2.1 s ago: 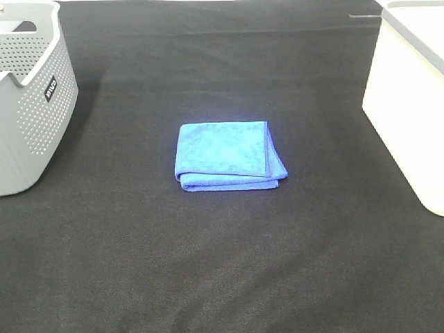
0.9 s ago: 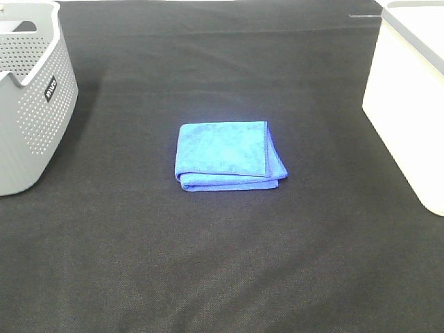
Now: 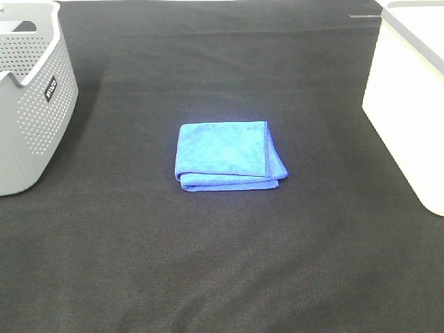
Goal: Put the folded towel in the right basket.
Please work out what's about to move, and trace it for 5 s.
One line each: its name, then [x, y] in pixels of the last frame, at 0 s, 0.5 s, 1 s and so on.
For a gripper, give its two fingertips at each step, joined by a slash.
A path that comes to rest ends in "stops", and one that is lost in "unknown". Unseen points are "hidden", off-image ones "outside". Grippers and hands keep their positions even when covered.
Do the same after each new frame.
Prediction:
folded blue towel: [228, 156] [228, 156] [228, 156] [228, 156] [228, 156] [228, 156] [228, 156] [226, 156] [222, 157] [219, 157] [217, 160]
black robot gripper: outside outside outside outside outside [392, 51]/[443, 68] [313, 77]/[362, 94] [251, 103]/[299, 120] [227, 122]/[275, 136] [203, 140]/[251, 152] [213, 151]/[236, 156]

